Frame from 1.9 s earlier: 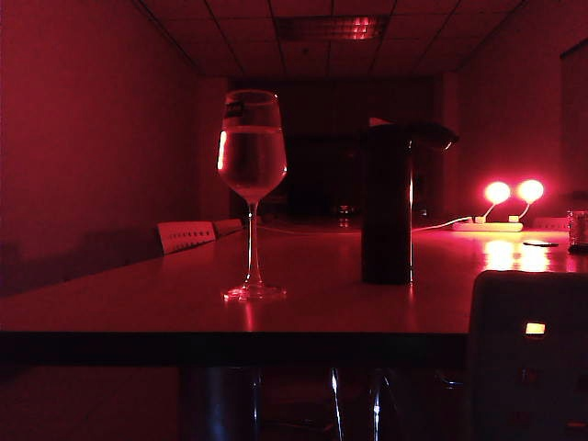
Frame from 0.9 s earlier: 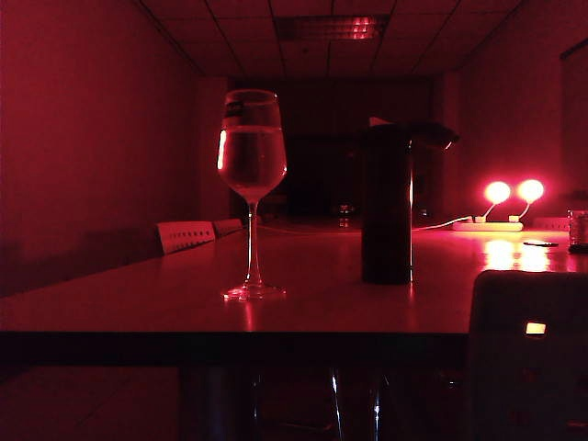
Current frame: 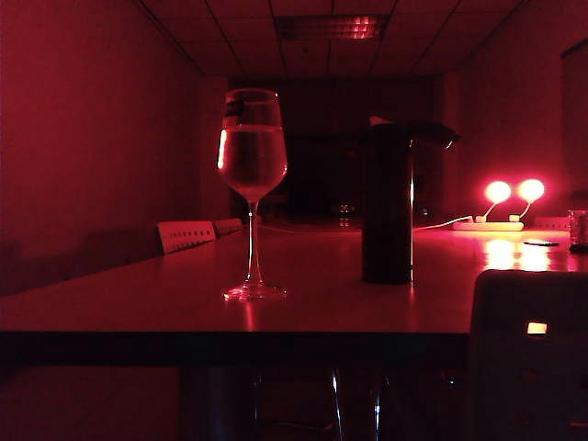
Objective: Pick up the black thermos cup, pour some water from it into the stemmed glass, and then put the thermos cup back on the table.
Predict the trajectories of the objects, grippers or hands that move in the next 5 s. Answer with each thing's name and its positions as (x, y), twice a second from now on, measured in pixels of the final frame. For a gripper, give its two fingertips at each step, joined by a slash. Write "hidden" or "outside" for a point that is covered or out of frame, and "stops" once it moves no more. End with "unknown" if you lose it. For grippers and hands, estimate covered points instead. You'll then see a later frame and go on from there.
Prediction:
black thermos cup: (389, 202) (389, 202) (389, 202) (389, 202) (389, 202) (390, 201) (394, 187) (416, 83) (387, 73) (372, 73) (355, 66)
robot's left gripper: outside (139, 55)/(196, 10) (178, 93)/(235, 56) (177, 106)/(236, 72) (177, 110)/(236, 78) (177, 110)/(235, 78) (169, 115)/(230, 85) (164, 117)/(226, 88) (168, 91)/(229, 57) (192, 97)/(252, 66) (180, 127)/(243, 108)
robot's right gripper: outside (445, 29)/(510, 42) (385, 141)/(444, 149) (364, 181)/(419, 185) (358, 193)/(411, 196) (364, 203)/(403, 204) (365, 186)/(403, 188) (381, 75)/(421, 69) (358, 78)/(391, 60) (342, 81)/(367, 53) (330, 85)/(347, 49)

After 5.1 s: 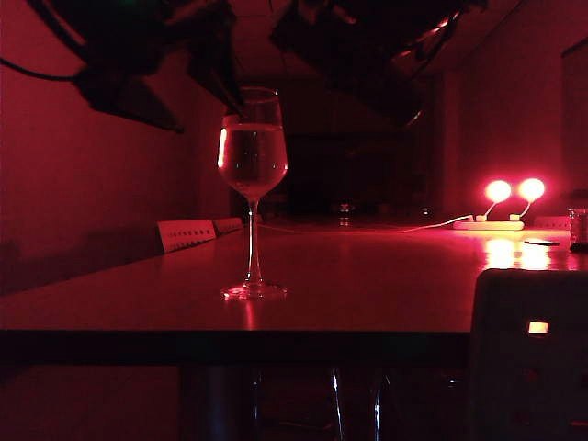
black thermos cup: (352, 64) (349, 67) (347, 70) (343, 58) (342, 63) (342, 63) (342, 63) (342, 63) (342, 56) (342, 51) (342, 46)
robot's left gripper: (185, 130)/(247, 112) (198, 141)/(259, 128) (195, 140)/(255, 130) stops
robot's right gripper: (329, 85)/(344, 48) (326, 109)/(335, 69) (331, 108)/(335, 65) (326, 84)/(330, 37) (330, 94)/(325, 47) (330, 93)/(325, 47) (330, 93)/(325, 46) (330, 93)/(325, 46) (330, 81)/(326, 33) (331, 77)/(325, 28) (331, 67)/(326, 17)

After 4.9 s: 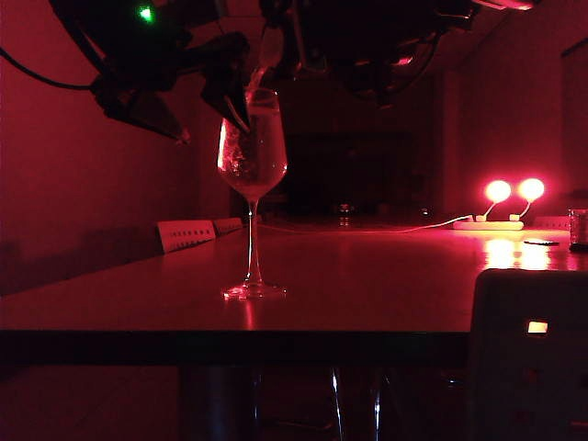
black thermos cup: (342, 48) (342, 41) (343, 38) (356, 36) (389, 22) (410, 41) (417, 112) (425, 158) (422, 186) (420, 203) (419, 203)
robot's right gripper: (331, 71)/(326, 22) (331, 65)/(326, 15) (331, 59)/(326, 9) (334, 60)/(340, 13) (349, 5)/outside (383, 36)/(427, 29) (388, 115)/(432, 112) (408, 144)/(451, 144) (397, 186)/(438, 185) (396, 201)/(437, 201) (383, 199)/(440, 199)

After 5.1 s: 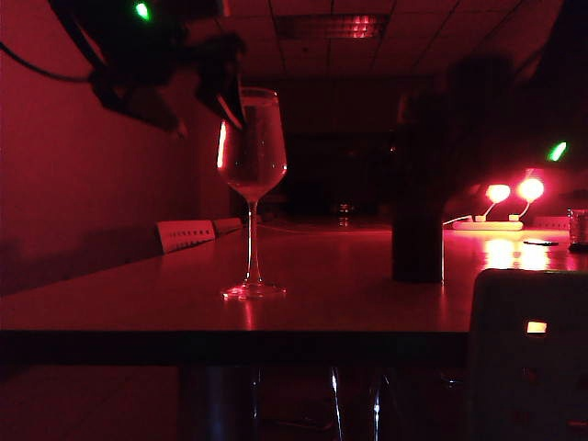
robot's left gripper: (187, 132)/(247, 127) (108, 17)/(174, 2) outside outside outside outside outside/(22, 167) outside outside outside outside
robot's right gripper: (384, 192)/(443, 191) (432, 138)/(502, 135) outside outside outside outside (583, 149)/outside outside outside outside outside

